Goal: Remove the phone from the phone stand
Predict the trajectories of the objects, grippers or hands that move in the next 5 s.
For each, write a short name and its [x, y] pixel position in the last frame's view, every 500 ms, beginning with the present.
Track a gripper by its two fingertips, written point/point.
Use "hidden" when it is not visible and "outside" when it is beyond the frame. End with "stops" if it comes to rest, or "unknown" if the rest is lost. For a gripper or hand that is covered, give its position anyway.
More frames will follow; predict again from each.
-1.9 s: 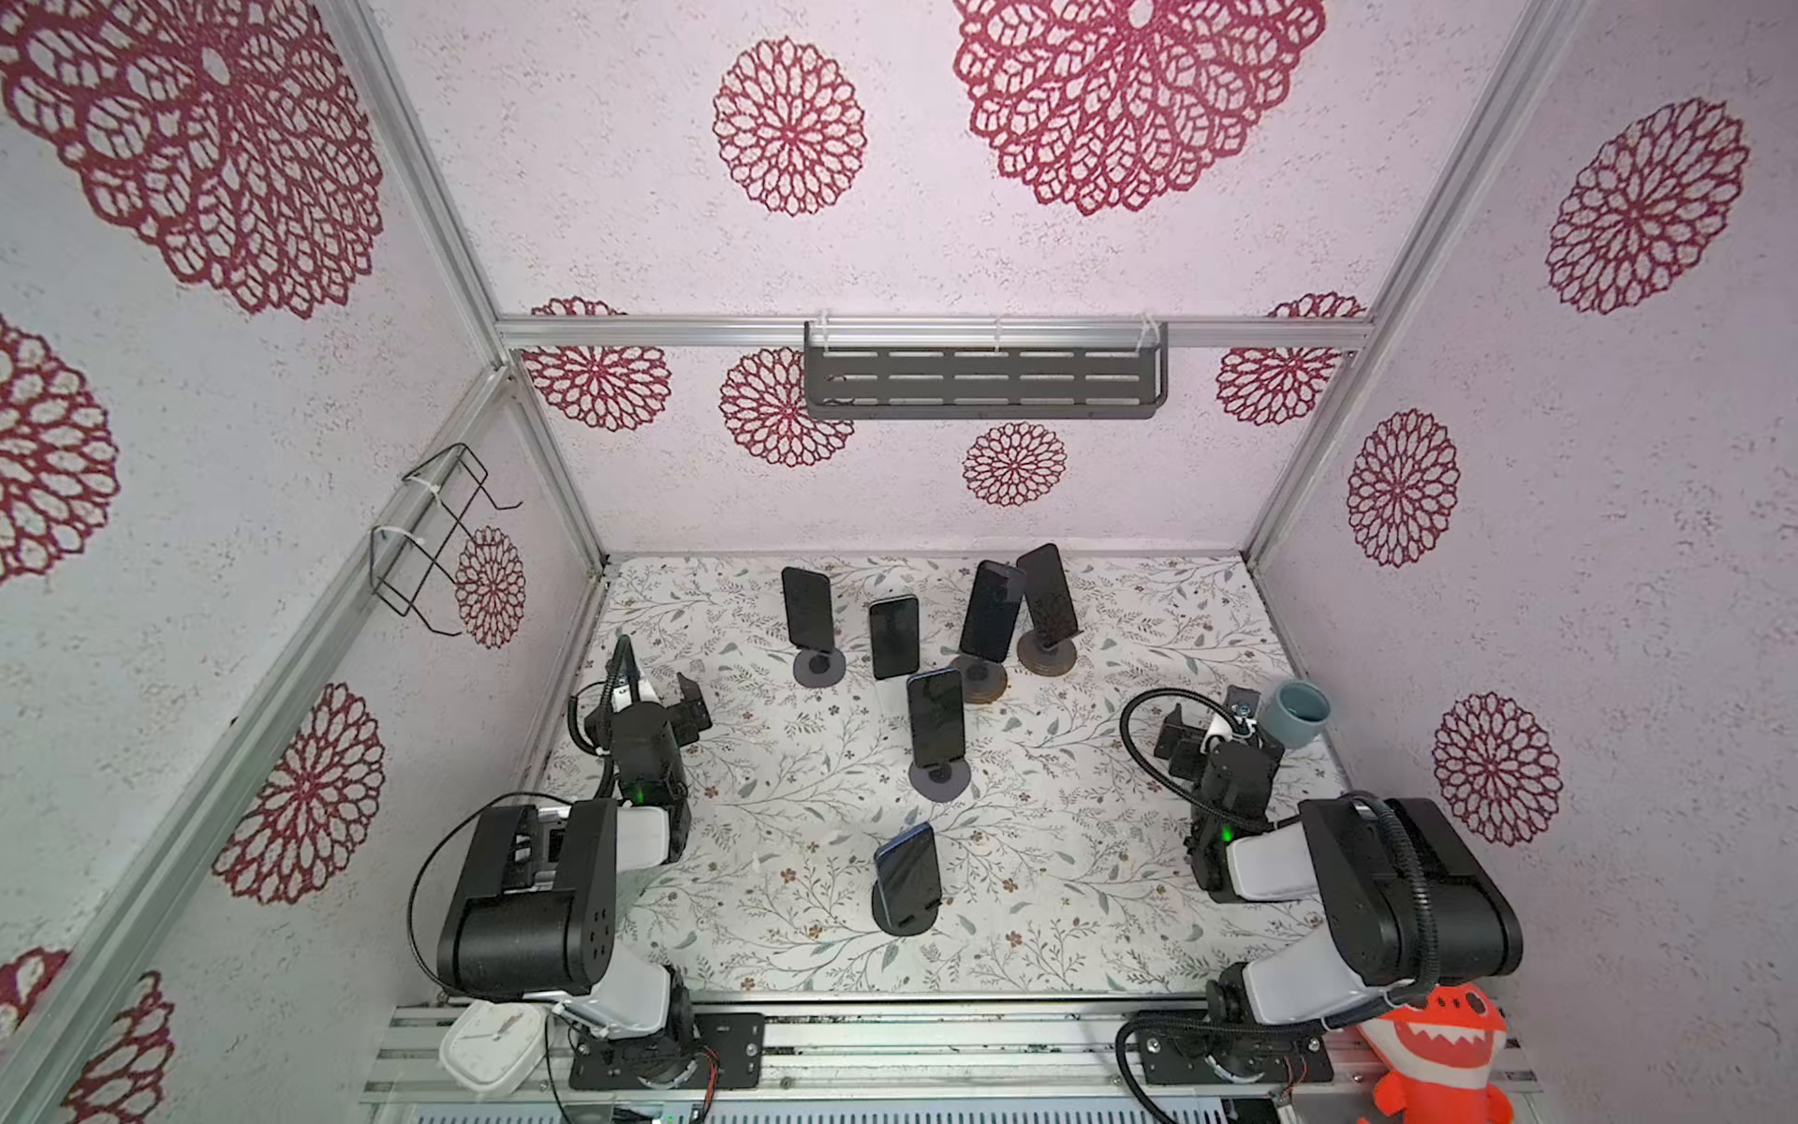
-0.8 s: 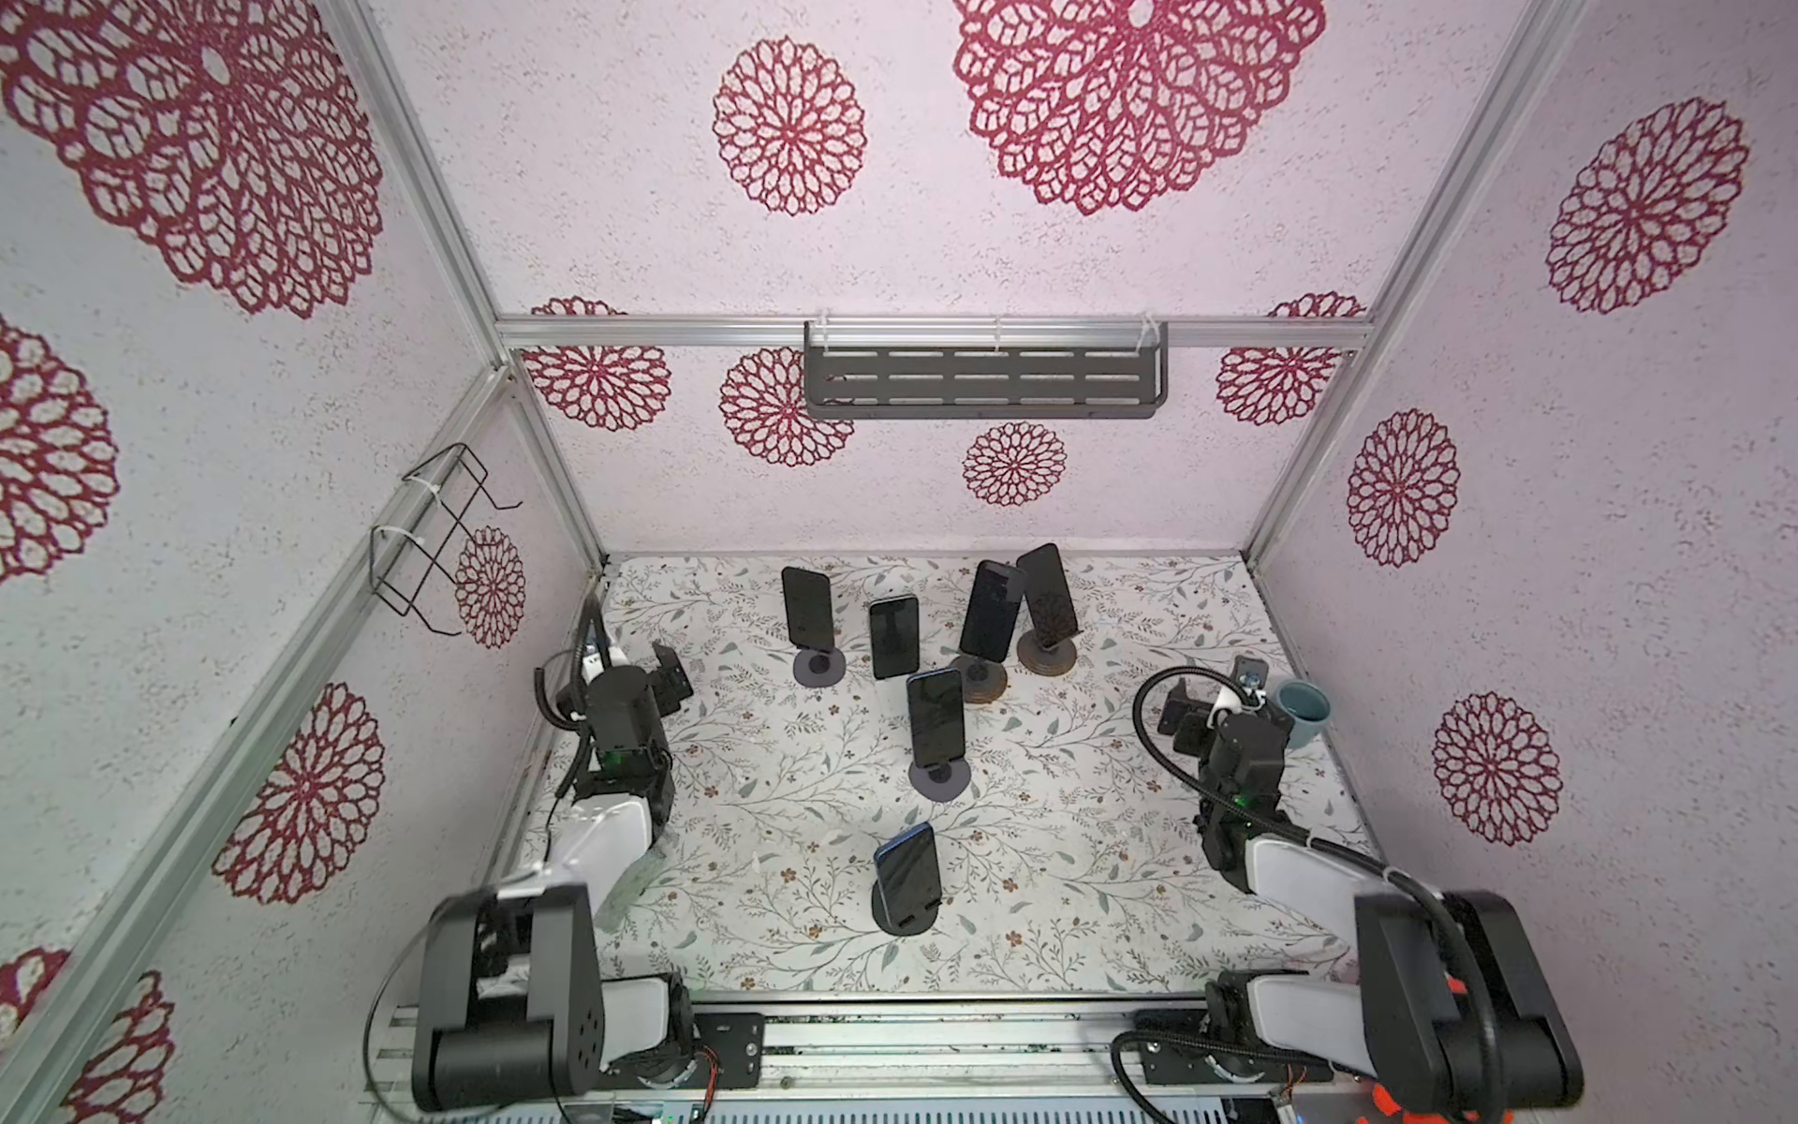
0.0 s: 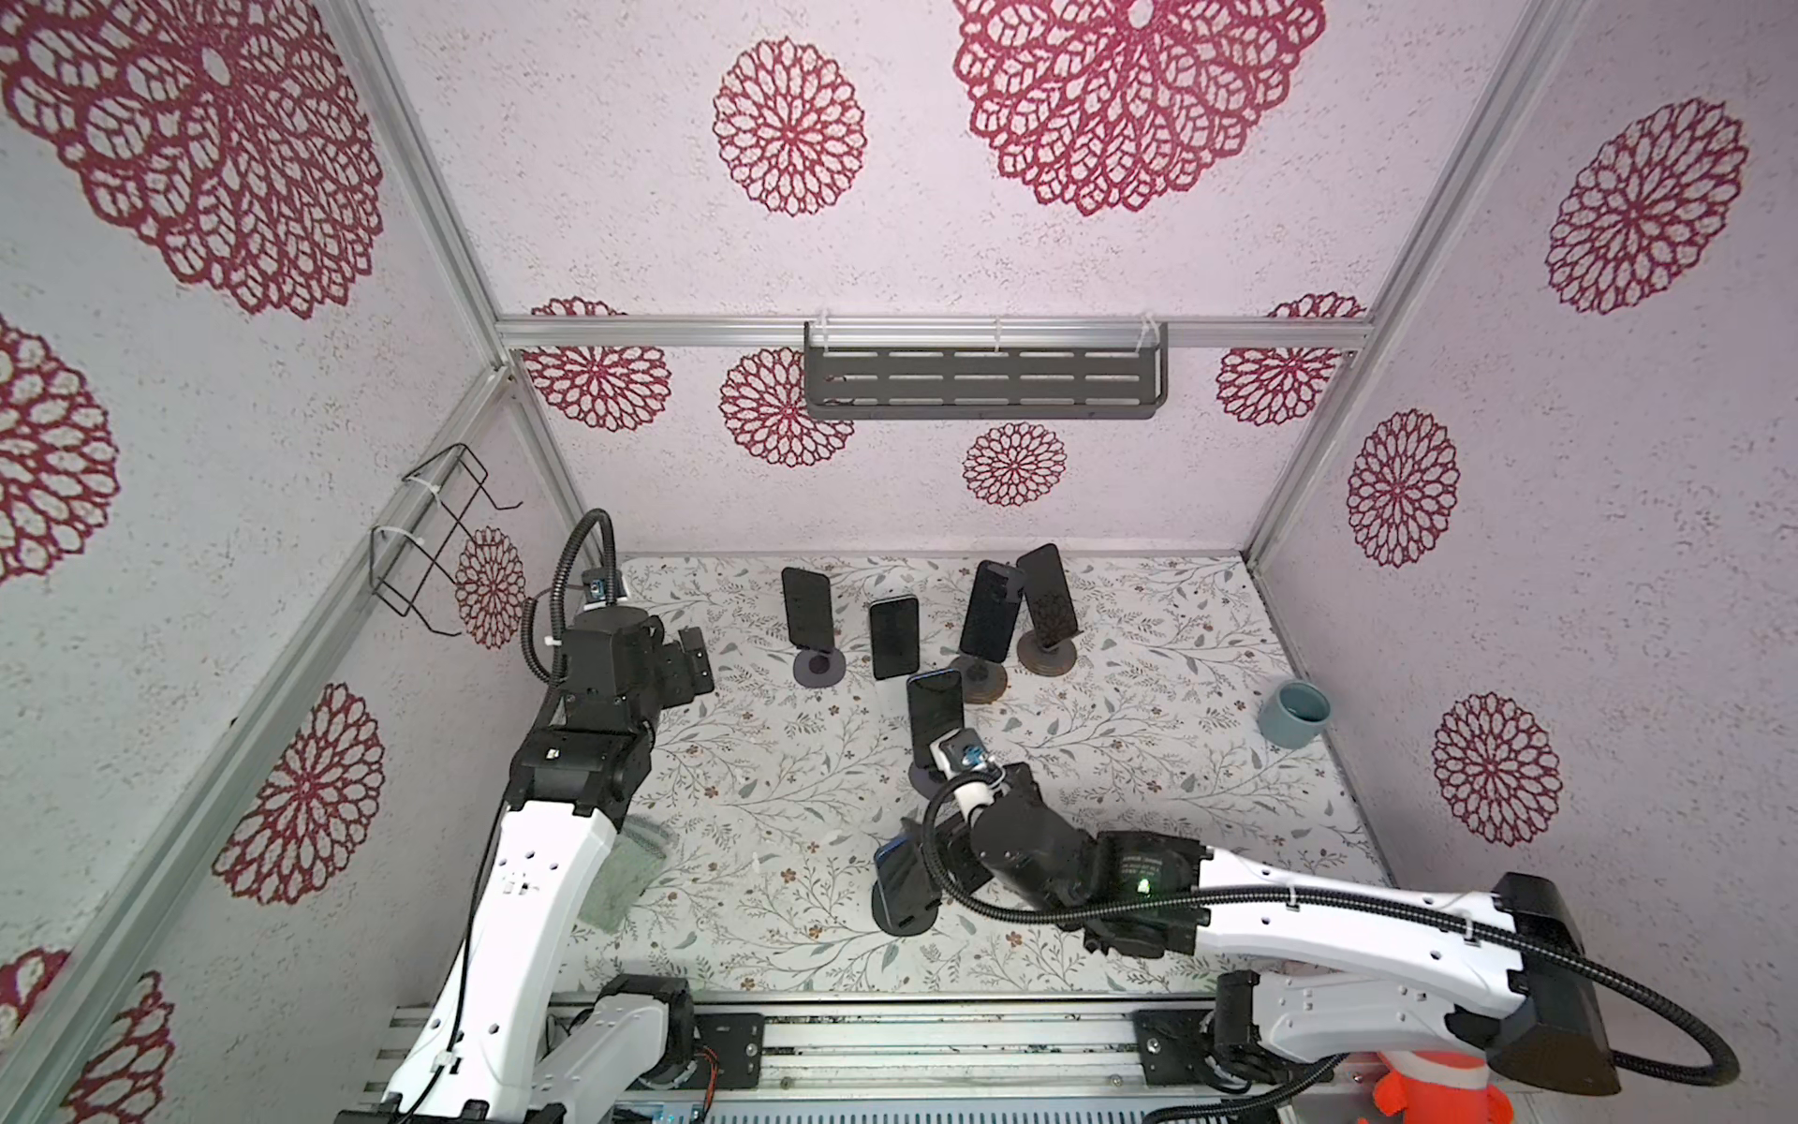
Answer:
black phone with blue edge: [907, 874] [907, 874] [907, 874] [907, 874] [911, 871] [937, 843] [1032, 787] [1083, 763] [1068, 763] [1054, 753] [1041, 747]
robot's left gripper: [600, 657]/[687, 638] [587, 662]/[672, 639] [587, 662]/[671, 637] [584, 661]/[668, 636] [583, 661]/[666, 635] [582, 663]/[665, 636] [578, 666]/[661, 637] [572, 667]/[655, 636] stops
robot's right gripper: [907, 819]/[978, 773] [886, 850]/[955, 797] [879, 868]/[944, 813] [869, 868]/[933, 819] [878, 858]/[934, 821] [898, 844]/[950, 809] [1000, 740]/[1058, 730] [1069, 726]/[1123, 727] [1040, 734]/[1089, 734] [1027, 729]/[1072, 730] [1015, 709]/[1059, 713]

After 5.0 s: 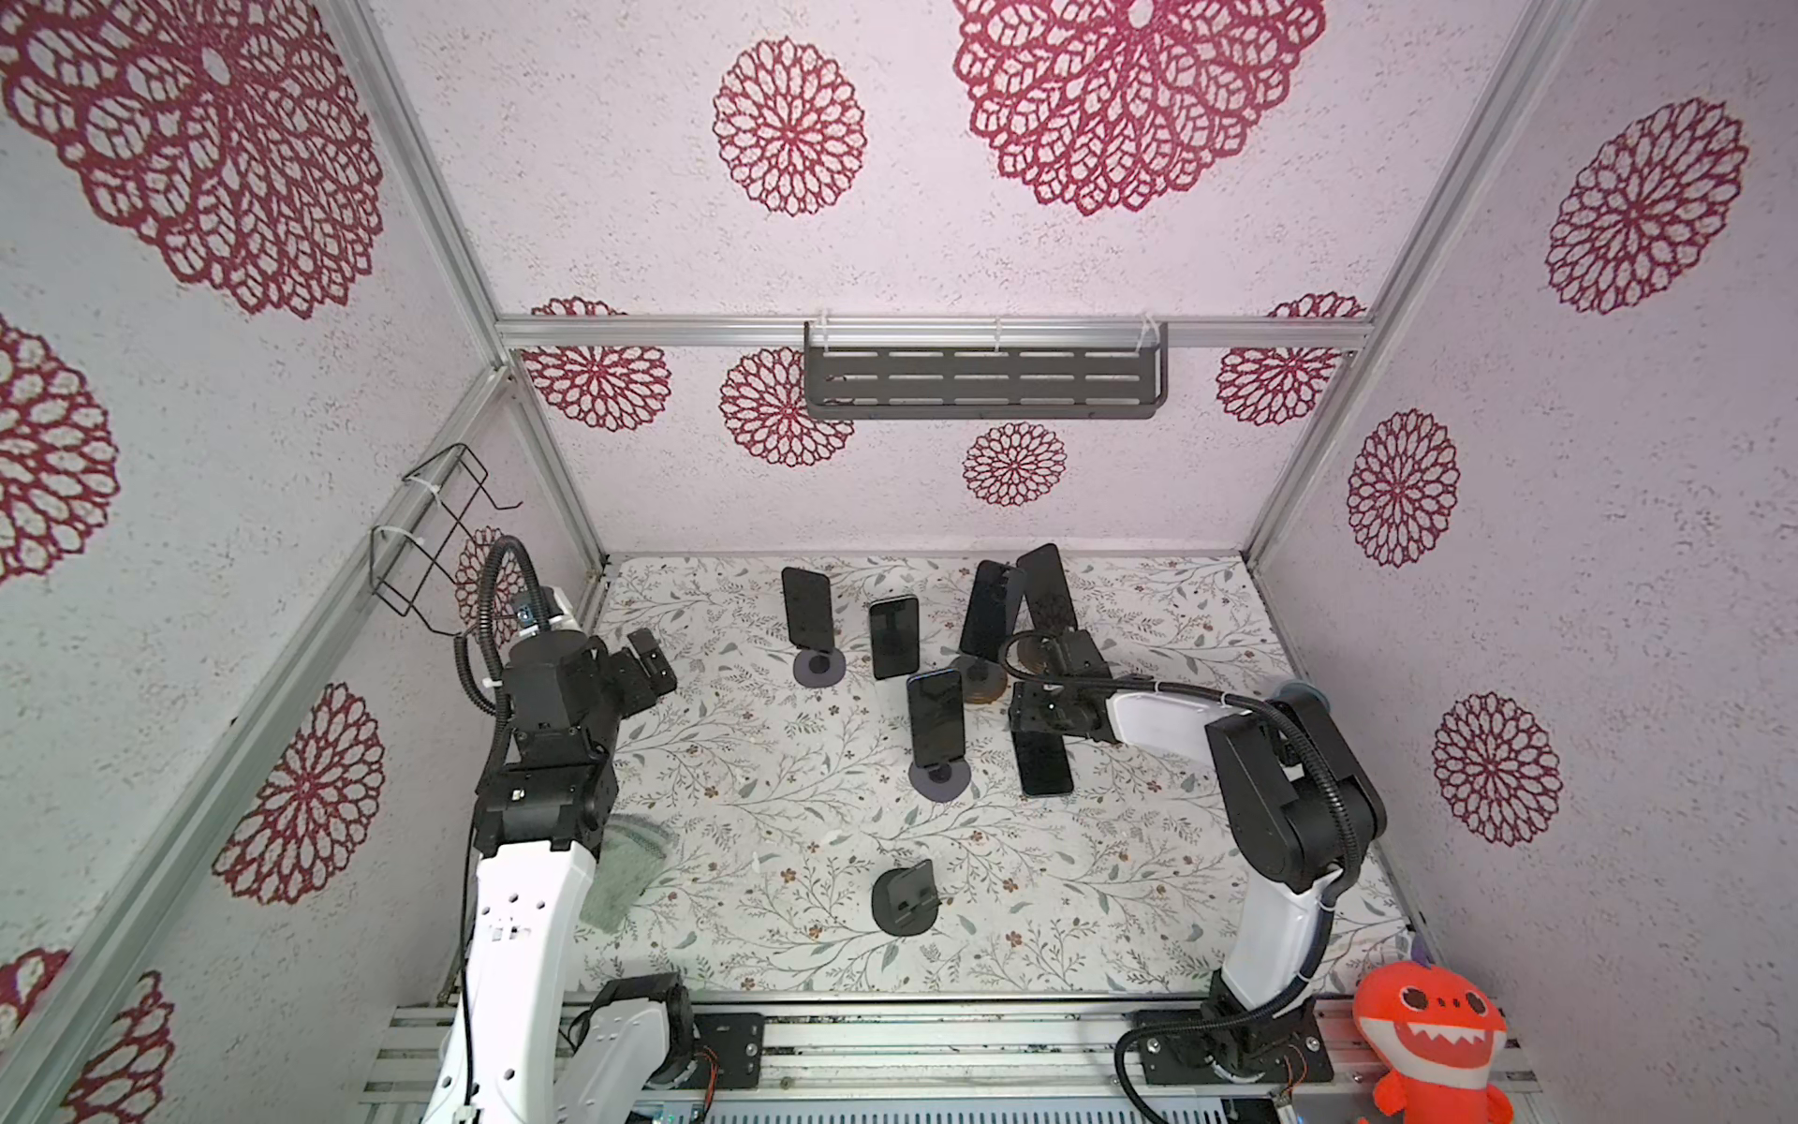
dark grey phone stand: [905, 896] [905, 896] [905, 896] [905, 890] [848, 805] [806, 747] [771, 701] [736, 655] [736, 655] hidden hidden
robot's left gripper: [568, 669]/[650, 635] [749, 736]/[814, 743] [875, 838]/[915, 863] [906, 872]/[910, 875] [871, 819]/[873, 820] [681, 658]/[684, 657] [722, 612]/[724, 611] [729, 635]/[731, 635] [706, 642]/[750, 628] [757, 596]/[811, 601] [821, 664]/[871, 668]
robot's right gripper: [1014, 708]/[1059, 713] [1023, 718]/[1076, 723] [1047, 735]/[1103, 738] [1054, 739]/[1111, 741] [1049, 713]/[1106, 713] [1062, 724]/[1119, 725] [1075, 742]/[1133, 743] [1077, 744]/[1136, 746] [1081, 750]/[1142, 751] [1067, 748]/[1124, 744] [963, 750]/[1017, 725]

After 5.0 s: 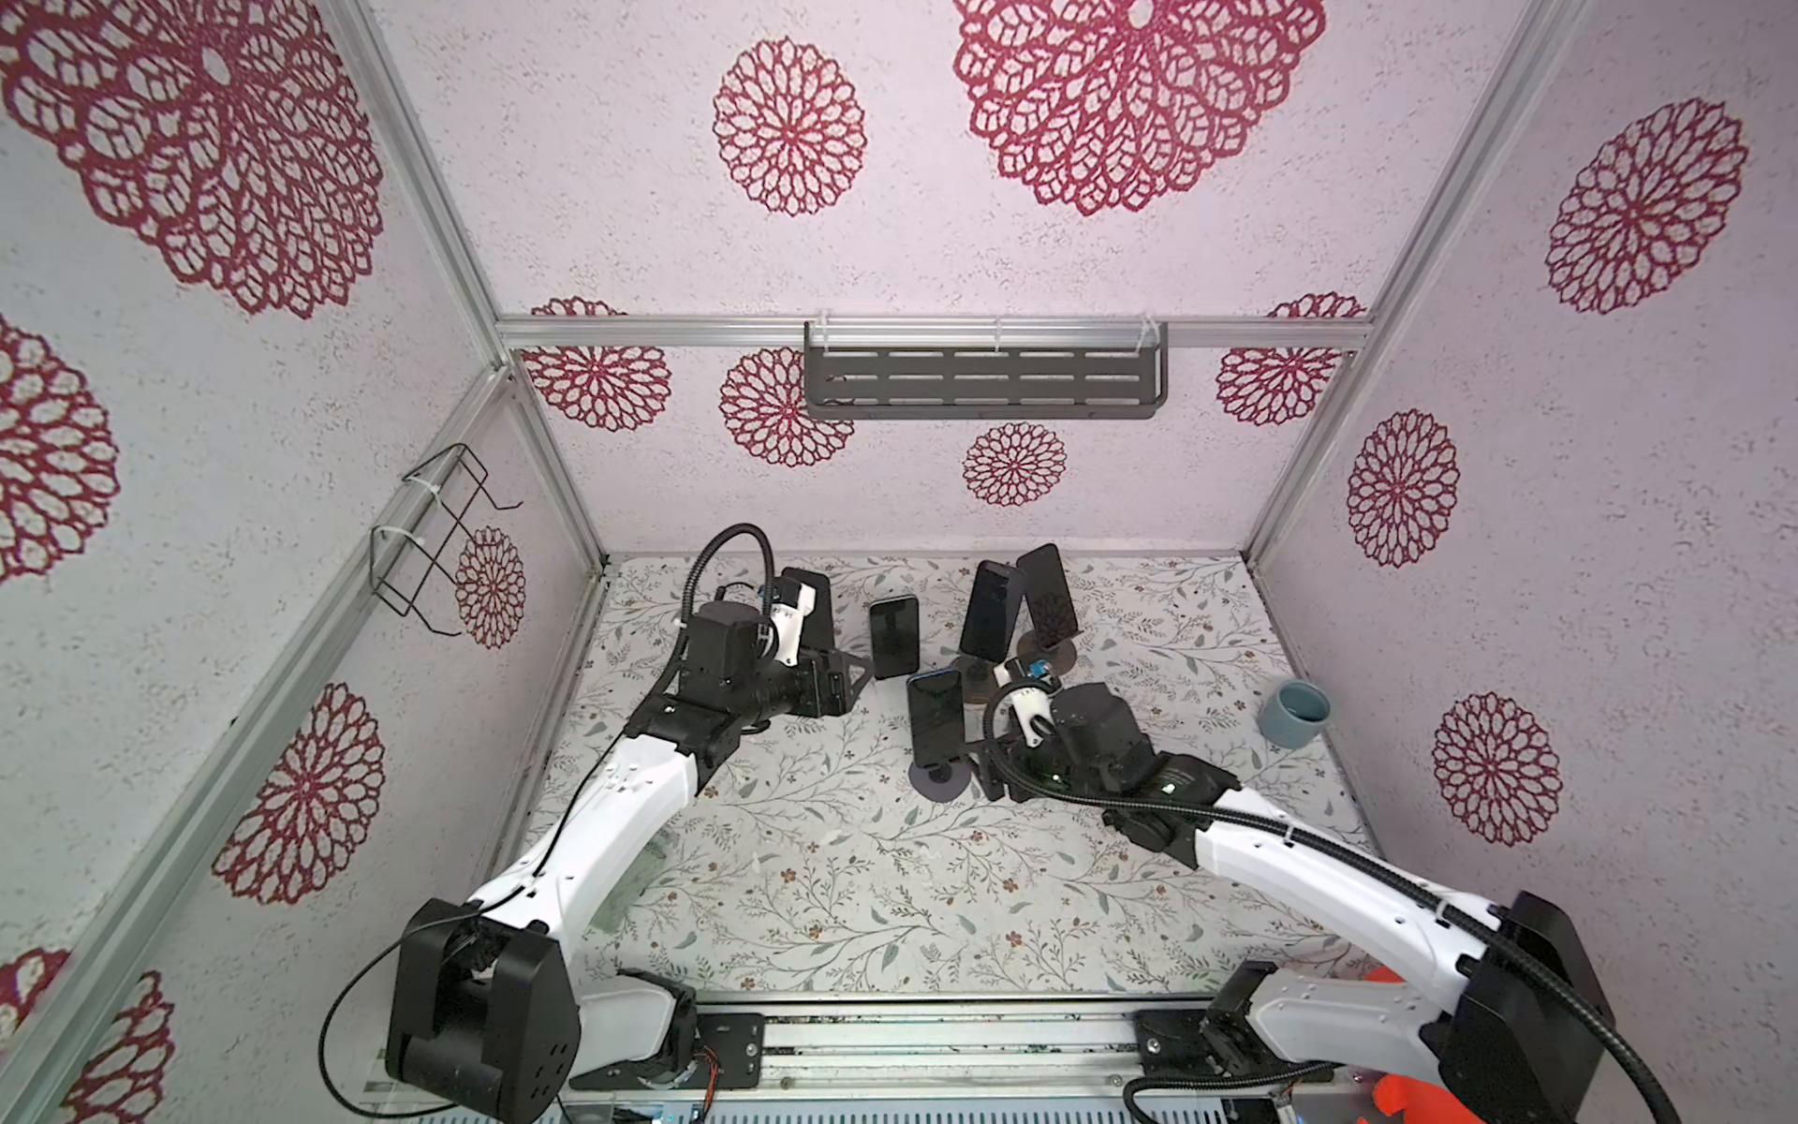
black phone: [935, 717] [935, 717] [935, 717] [935, 717] [940, 715] [951, 706] [1005, 700] [1040, 728] [1052, 747] [1028, 751] [1003, 756]
purple-grey phone stand: [938, 756] [938, 756] [938, 756] [938, 756] [938, 756] [938, 756] [938, 756] [938, 756] [915, 756] [857, 757] [799, 758]
robot's left gripper: [821, 664]/[871, 668] [779, 671]/[831, 664] [772, 672]/[824, 662] [774, 676]/[824, 665] [771, 676]/[821, 665] [780, 682]/[832, 678] [862, 729]/[899, 742] [916, 720]/[941, 732] [934, 717]/[936, 718] [834, 689]/[837, 689] [754, 727]/[756, 727]
robot's right gripper: [963, 750]/[1017, 725] [920, 732]/[985, 708] [910, 732]/[975, 712] [906, 731]/[971, 714] [912, 730]/[965, 716] [917, 725]/[967, 711] [996, 703]/[1046, 700] [1034, 744]/[1082, 744] [1032, 754]/[1080, 754] [987, 747]/[1037, 745] [967, 761]/[1016, 758]

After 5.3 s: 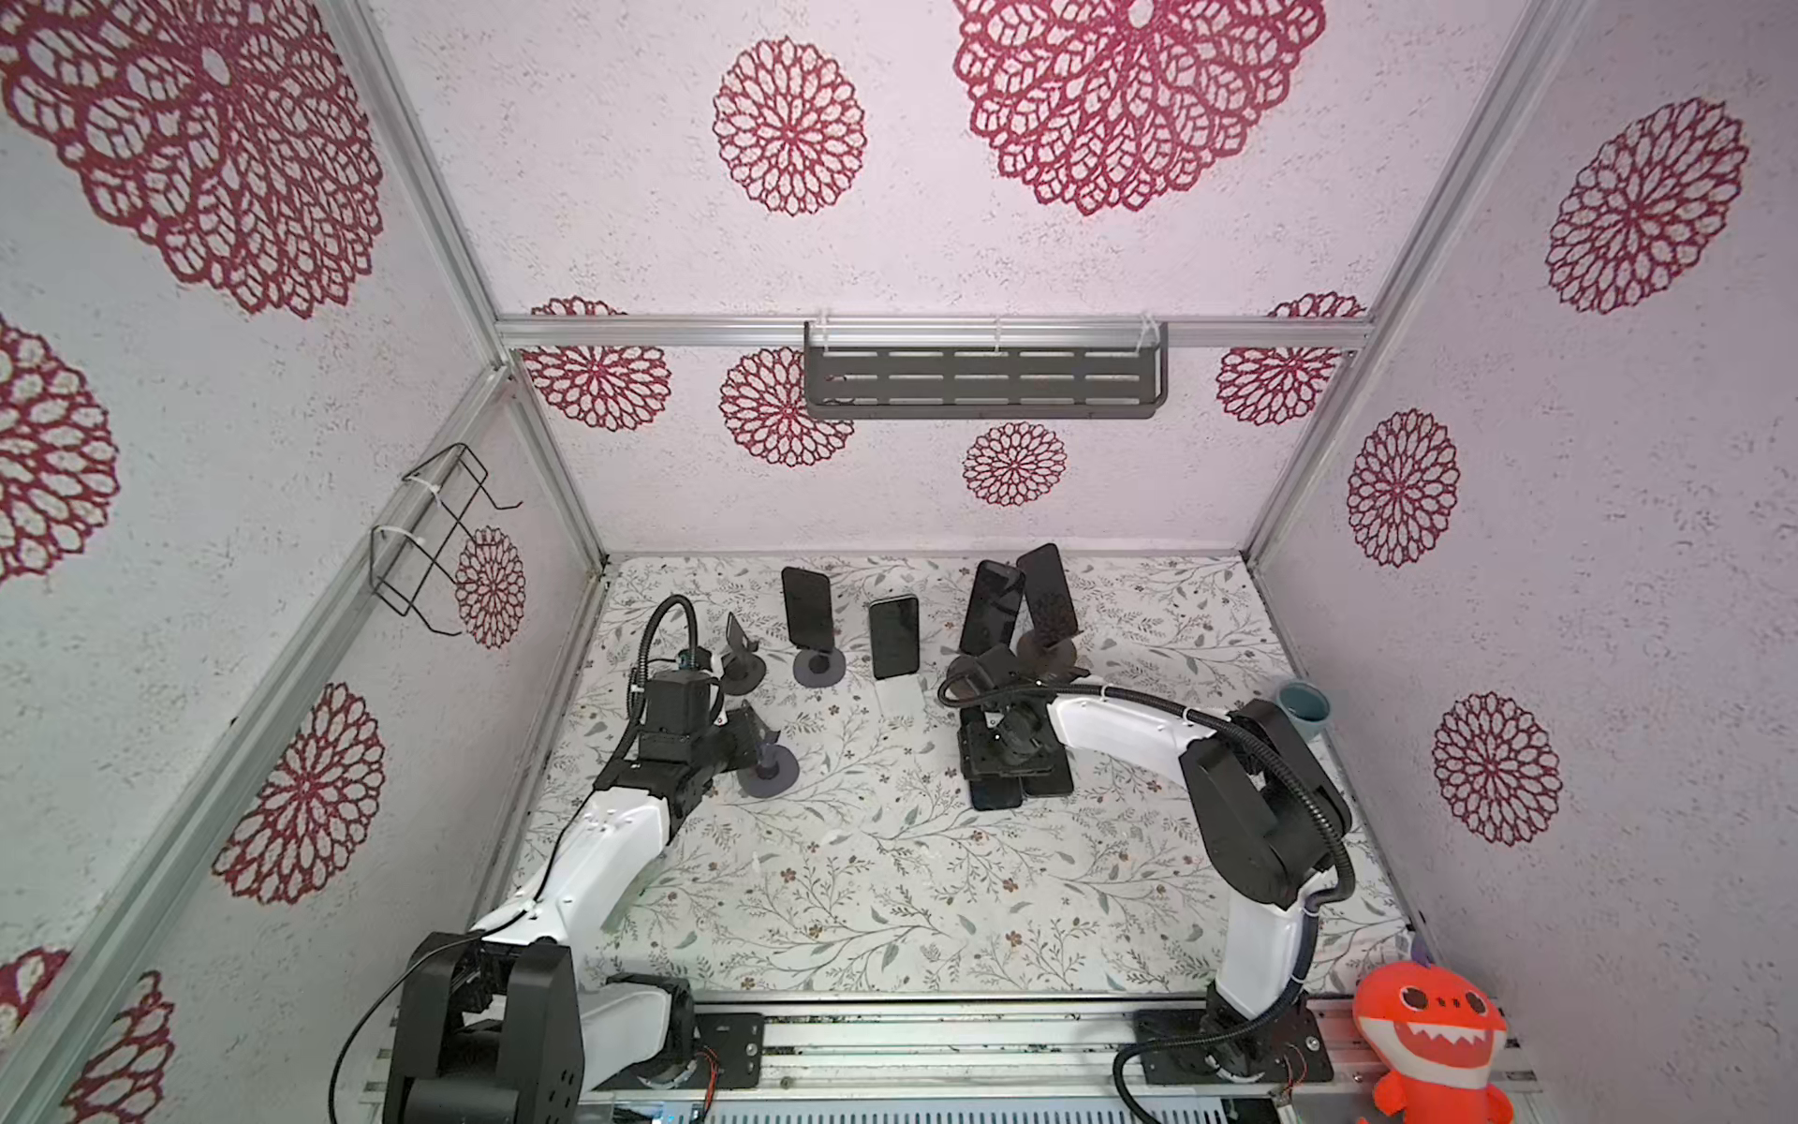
robot's left gripper: [746, 727]/[749, 726] [736, 729]/[757, 723] [742, 727]/[751, 724] [746, 726]/[749, 726] [749, 727]/[752, 726] [752, 727]/[755, 726] [728, 730]/[769, 720] [747, 661]/[812, 661] [840, 678]/[897, 692] [832, 688]/[890, 703] [828, 687]/[887, 703]
robot's right gripper: [966, 768]/[1015, 765] [964, 759]/[1017, 756] [971, 752]/[1027, 749] [1084, 744]/[1109, 747] [1068, 743]/[1091, 744] [1058, 743]/[1090, 745] [1069, 717]/[1110, 721] [1077, 716]/[1121, 720] [1051, 636]/[1107, 614] [1035, 617]/[1083, 590] [1028, 610]/[1076, 586]

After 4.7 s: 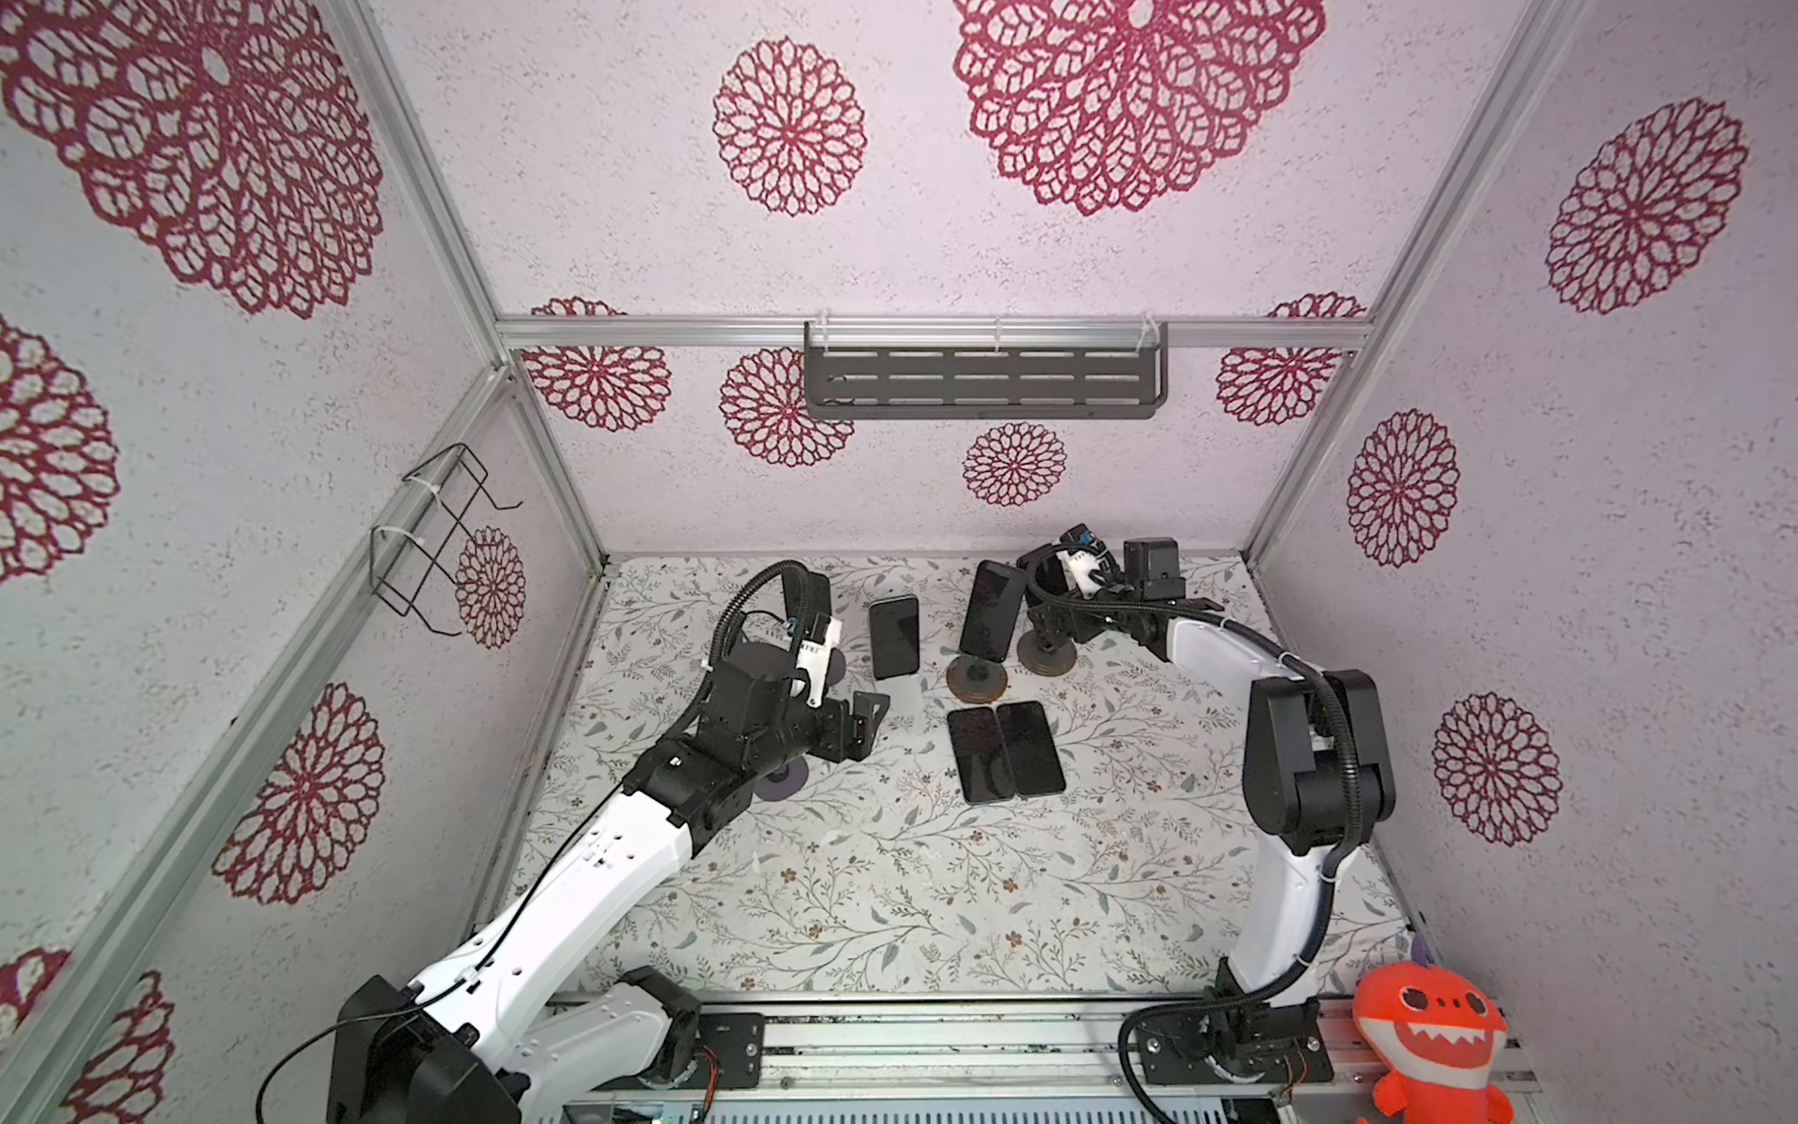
black phone: [1045, 593] [1045, 593] [1047, 593] [1052, 593] [1078, 596] [1132, 638] [1125, 691] [1098, 733] [1087, 742] stops
robot's left gripper: [830, 687]/[889, 703] [827, 687]/[886, 703] [823, 687]/[883, 703] [820, 686]/[881, 701] [819, 687]/[880, 702] [822, 691]/[881, 707] [795, 689]/[852, 699] [738, 658]/[801, 665] [724, 673]/[785, 679] stops
robot's right gripper: [1032, 613]/[1080, 586] [1028, 611]/[1075, 588] [1031, 607]/[1067, 589] [1035, 604]/[1072, 588] [1053, 589]/[1094, 574] [1109, 625]/[1162, 623] [1110, 707]/[1165, 706] [1073, 742]/[1122, 738] stops

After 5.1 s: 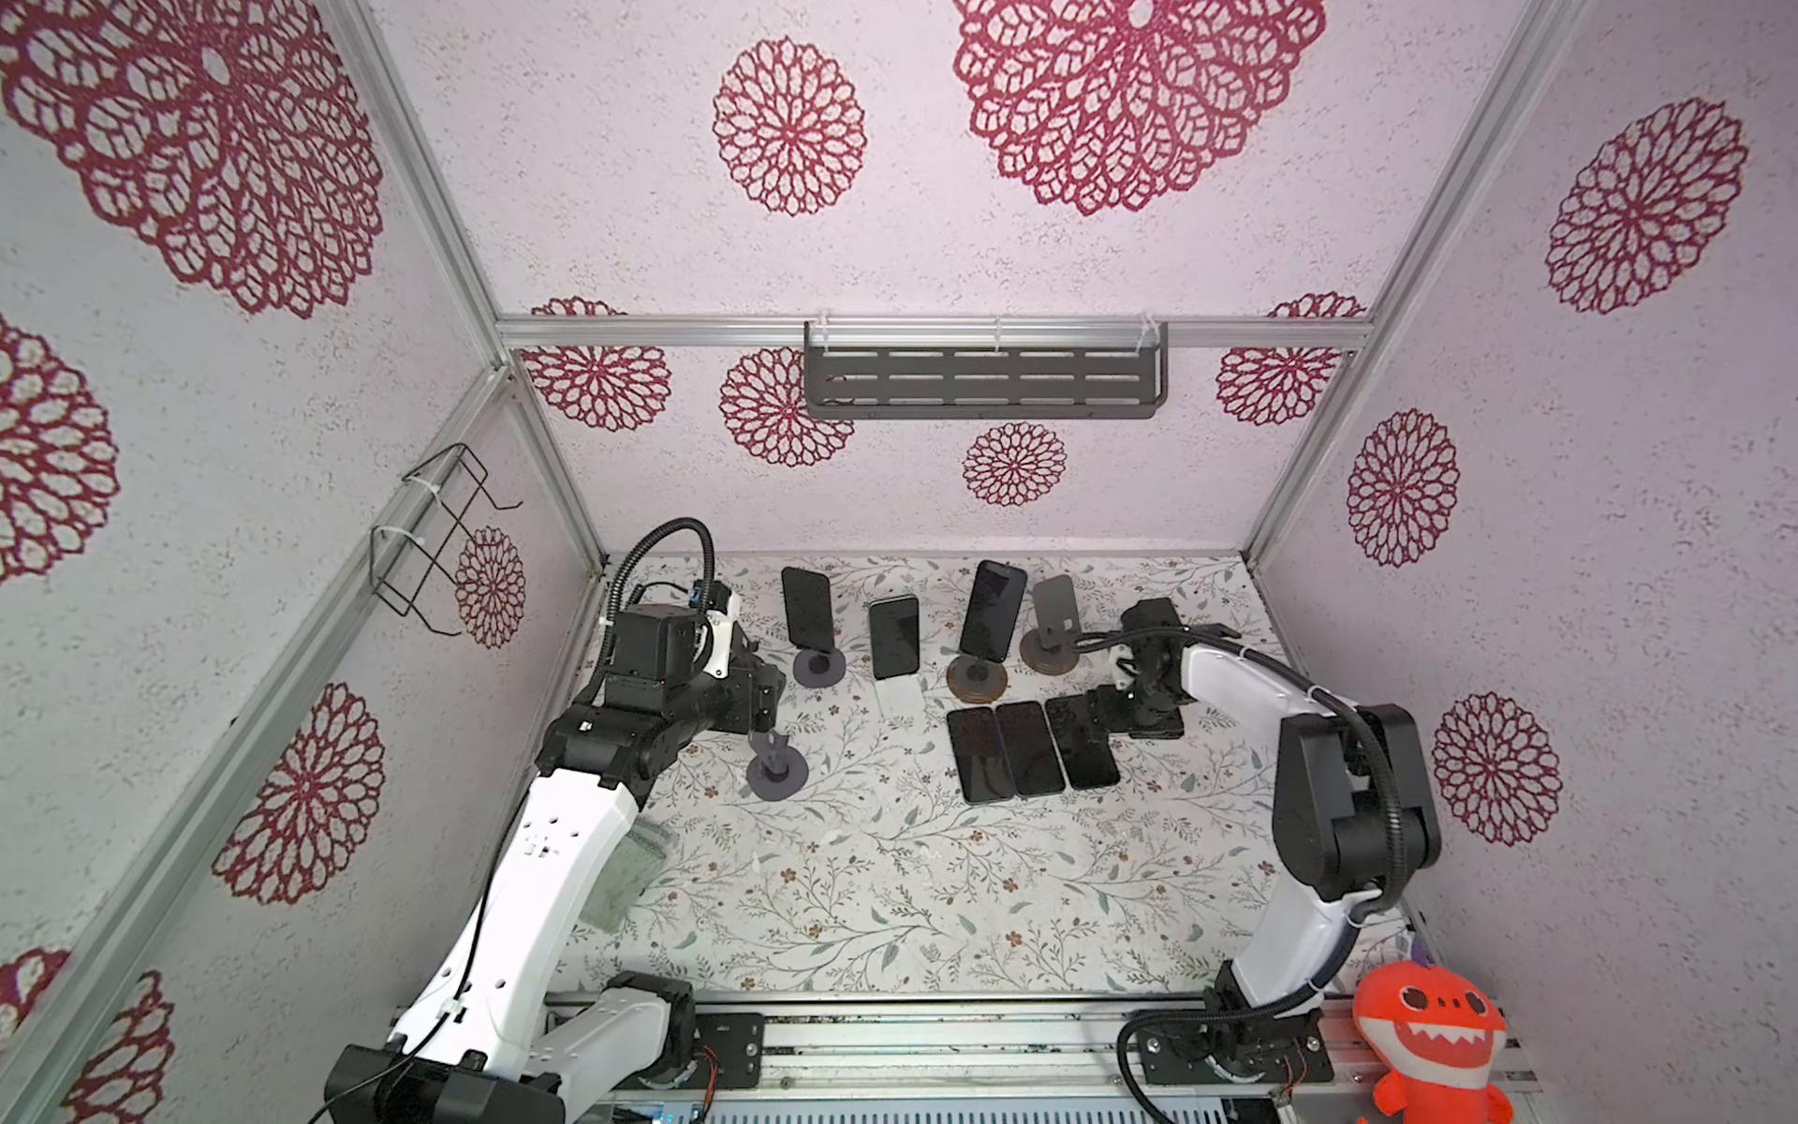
robot's left gripper: [721, 674]/[784, 682] [721, 675]/[784, 682] [720, 674]/[783, 682] [720, 674]/[785, 682] [791, 640]/[859, 660] [911, 552]/[976, 580] [955, 584]/[1014, 609] [971, 589]/[1030, 613] stops

